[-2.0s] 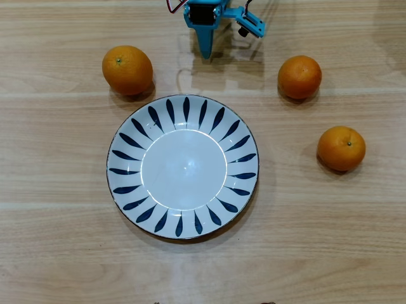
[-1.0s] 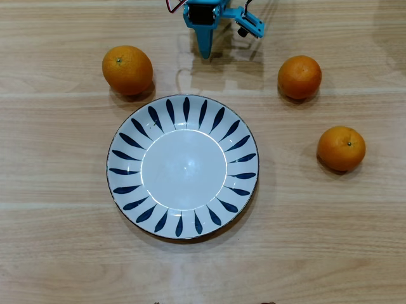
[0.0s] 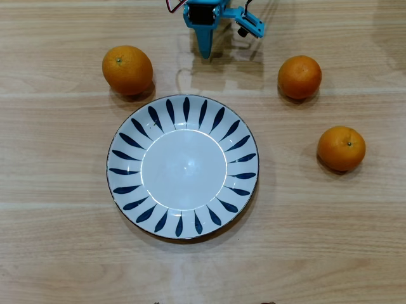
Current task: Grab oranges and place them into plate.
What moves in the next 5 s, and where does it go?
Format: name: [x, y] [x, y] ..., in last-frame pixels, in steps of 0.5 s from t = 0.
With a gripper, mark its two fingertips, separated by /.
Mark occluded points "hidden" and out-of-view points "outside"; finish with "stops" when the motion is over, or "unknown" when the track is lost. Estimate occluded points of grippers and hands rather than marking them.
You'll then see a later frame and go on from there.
small orange: [299, 77] [299, 77] [299, 77] [299, 77] [299, 77] [299, 77] [299, 77] [299, 77] [299, 77] [301, 79] [309, 82]
gripper: [207, 58]/[207, 58] [213, 49]/[213, 49] [249, 20]/[249, 20] [269, 21]/[269, 21] [271, 20]/[269, 51] [262, 16]/[254, 54] [312, 38]/[284, 65] [323, 66]/[290, 86] [323, 78]/[290, 96] [322, 81]/[298, 93] [330, 65]/[306, 80]

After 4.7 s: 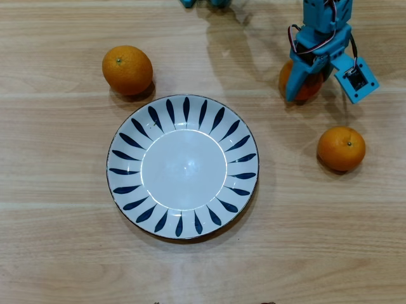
small orange: [301, 79] [313, 83] [321, 86] [322, 88] [324, 92] [324, 92] [326, 91] [297, 85] [224, 88] [172, 120] [188, 188]
gripper: [324, 81]/[300, 93] [330, 64]/[306, 78] [340, 53]/[304, 72] [358, 68]/[325, 89] [343, 83]/[310, 102] [335, 87]/[307, 104] [335, 88]/[311, 102] [334, 83]/[310, 101] [219, 88]/[187, 96] [180, 108]/[149, 115] [192, 109]/[147, 121]

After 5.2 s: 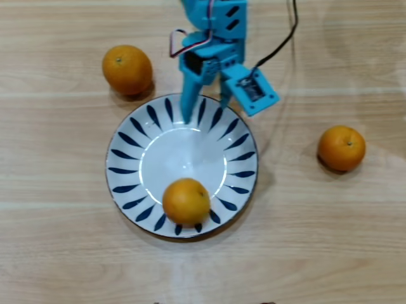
small orange: [186, 202] [148, 186] [164, 203] [161, 203] stops
small orange: [341, 148] [341, 148] [341, 148] [342, 149] [345, 151] [313, 129] [204, 130] [178, 140] [182, 132] [181, 135] [179, 138]
gripper: [220, 111]/[193, 121] [324, 83]/[302, 96] [366, 116]/[321, 139] [359, 142]/[316, 161] [363, 151]/[339, 162] [332, 130]/[307, 142] [211, 134]/[184, 141] [194, 145]/[168, 153] [190, 123]/[145, 136] [148, 81]/[117, 85] [148, 74]/[106, 71]

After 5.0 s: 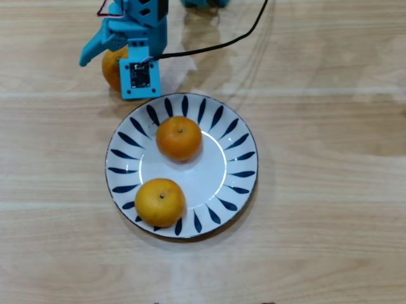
large orange: [128, 70] [128, 70] [128, 70] [139, 70] [158, 68] [200, 107] [223, 151] [219, 172] [211, 189] stops
gripper: [148, 74]/[106, 71] [159, 73]/[120, 69] [163, 71]/[124, 67] [161, 71]/[132, 68] [167, 60]/[129, 59] [235, 104]/[197, 110] [242, 152]/[209, 159] [247, 154]/[197, 165] [240, 83]/[234, 86] [227, 62]/[227, 62] [222, 60]/[222, 60]

